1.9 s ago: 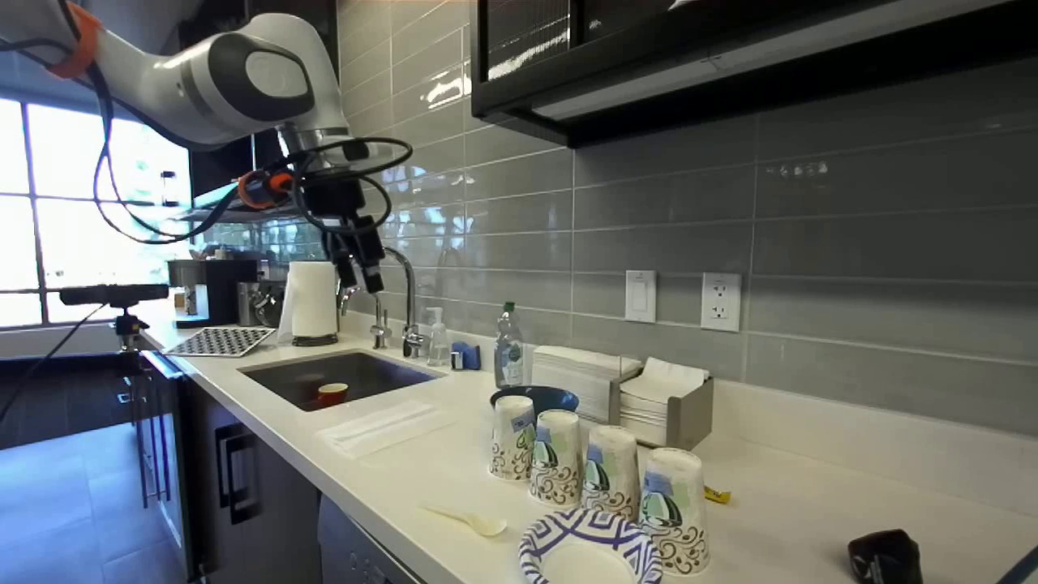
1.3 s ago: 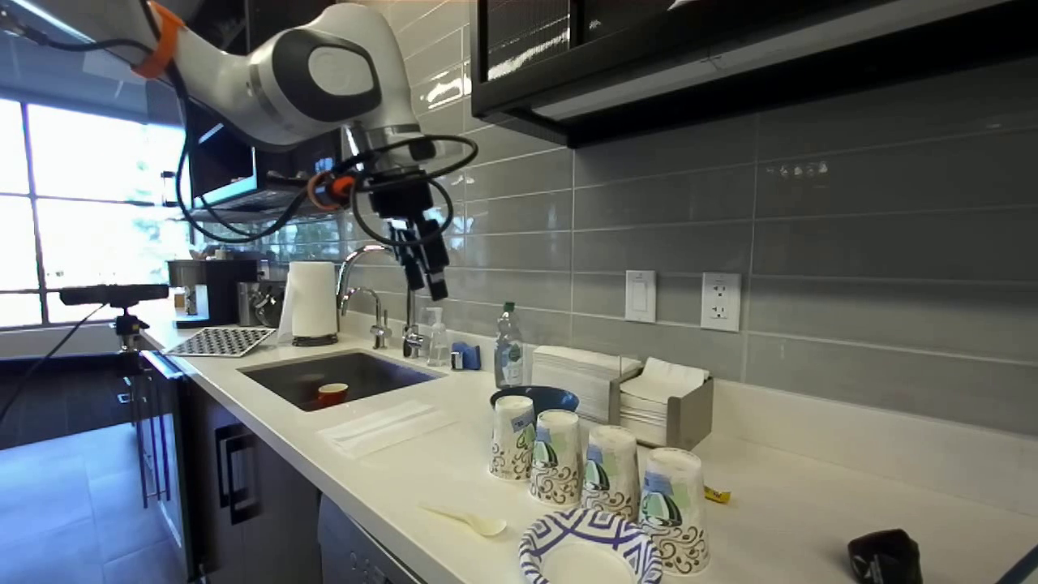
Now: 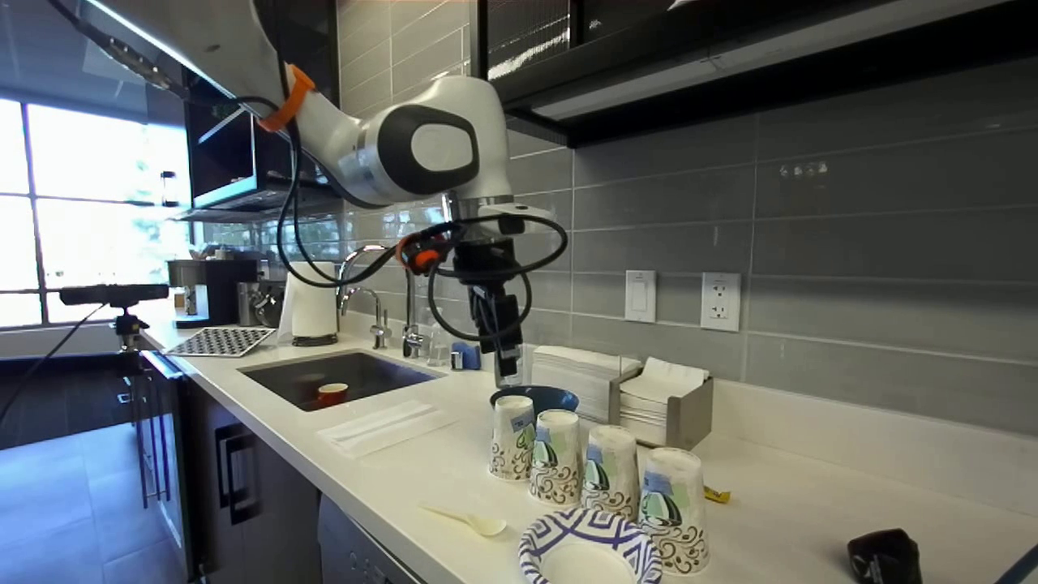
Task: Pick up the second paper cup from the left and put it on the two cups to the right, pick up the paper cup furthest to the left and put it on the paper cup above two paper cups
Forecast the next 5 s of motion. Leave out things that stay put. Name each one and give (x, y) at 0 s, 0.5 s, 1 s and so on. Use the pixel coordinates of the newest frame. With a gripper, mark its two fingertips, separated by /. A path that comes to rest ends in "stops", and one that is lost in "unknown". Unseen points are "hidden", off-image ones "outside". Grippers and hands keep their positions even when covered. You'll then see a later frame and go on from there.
patterned paper cup: (556, 456) (556, 456) (556, 456) (555, 455) (553, 454) (552, 450) (539, 414) (522, 360) (563, 339) (628, 330) (626, 356)
gripper: (508, 371)/(490, 352) (529, 402)/(514, 377) (548, 424)/(534, 395) (562, 438)/(551, 415) (561, 437)/(558, 430) (560, 428)/(560, 427) (543, 387)/(543, 386) (524, 327)/(524, 326) (562, 306)/(561, 306) (624, 281)/(624, 281) (630, 312)/(630, 312)

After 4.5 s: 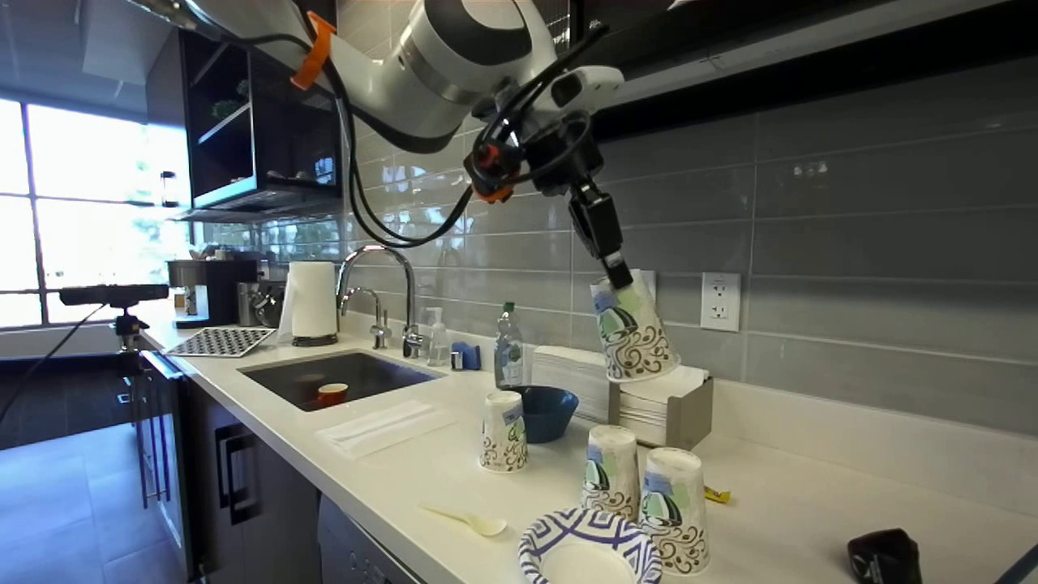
patterned paper cup: (633, 329) (626, 358) (623, 384) (635, 390) (642, 396) (644, 404) stops
gripper: (626, 283)/(625, 283) (629, 314)/(629, 314) (627, 343)/(626, 343) (639, 350)/(639, 349) (649, 357)/(649, 357) (653, 366)/(652, 366) (659, 363)/(649, 358) (645, 306)/(627, 300) (589, 269)/(571, 269) (566, 299)/(549, 297) (505, 363)/(485, 352)

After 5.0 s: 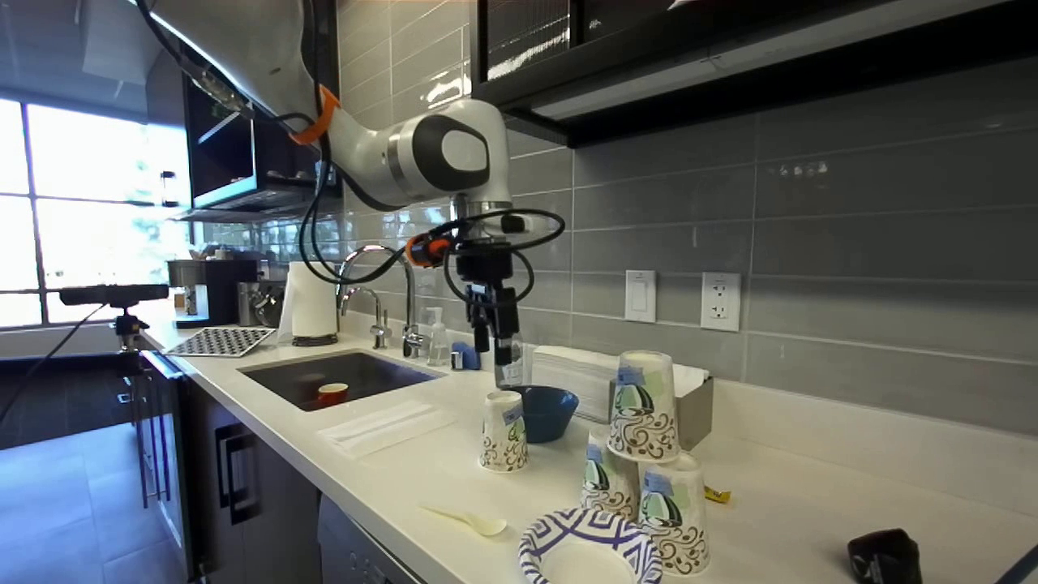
patterned paper cup: (504, 432) (504, 432) (504, 432) (504, 432) (504, 432) (505, 432) (506, 433) (510, 435) (521, 421) (529, 388) (534, 353)
gripper: (505, 363)/(485, 352) (508, 387)/(483, 370) (515, 401)/(489, 383) (523, 407)/(497, 389) (529, 412)/(504, 393) (527, 414)/(508, 399) (529, 417)/(505, 398) (523, 418)/(511, 409) (530, 403)/(530, 403) (544, 369)/(543, 368) (540, 324)/(539, 324)

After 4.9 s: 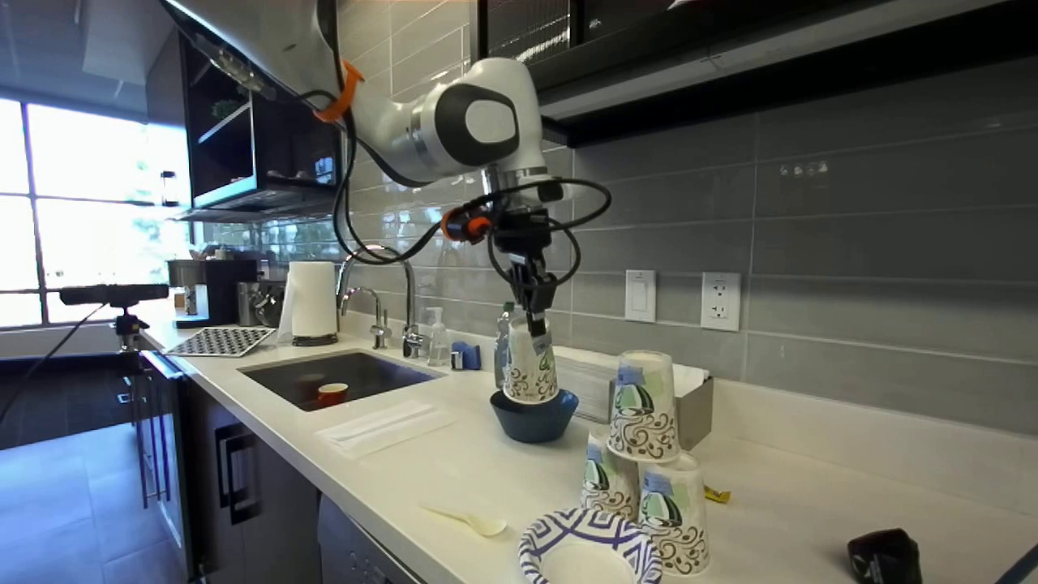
patterned paper cup: (529, 362) (547, 330) (565, 298) (583, 273) (605, 277) (626, 281) (642, 291) (643, 299) (646, 307) (652, 311) (652, 315)
gripper: (539, 335)/(539, 335) (539, 322)/(539, 322) (549, 282)/(548, 282) (594, 228)/(593, 228) (619, 219)/(618, 219) (631, 229)/(630, 229) (648, 244)/(647, 245) (649, 253)/(649, 253) (652, 260)/(651, 260) (661, 265)/(660, 265) (661, 269)/(660, 270)

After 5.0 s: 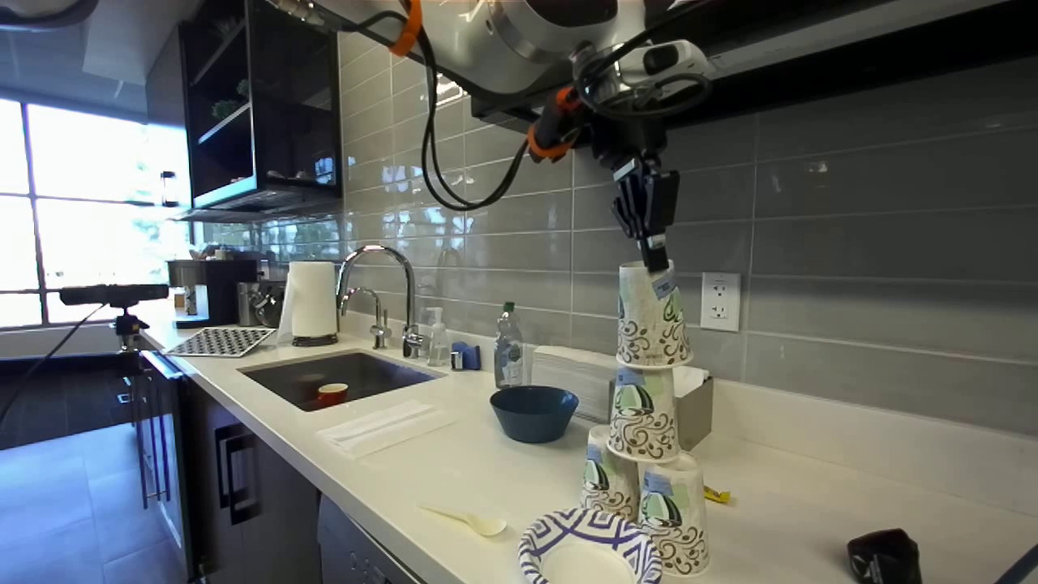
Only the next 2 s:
patterned paper cup: (652, 315) (655, 364) (657, 401) stops
gripper: (661, 269)/(660, 270) (665, 273)/(660, 273) (672, 267)/(649, 271) (667, 255)/(635, 259) (652, 219)/(616, 222)

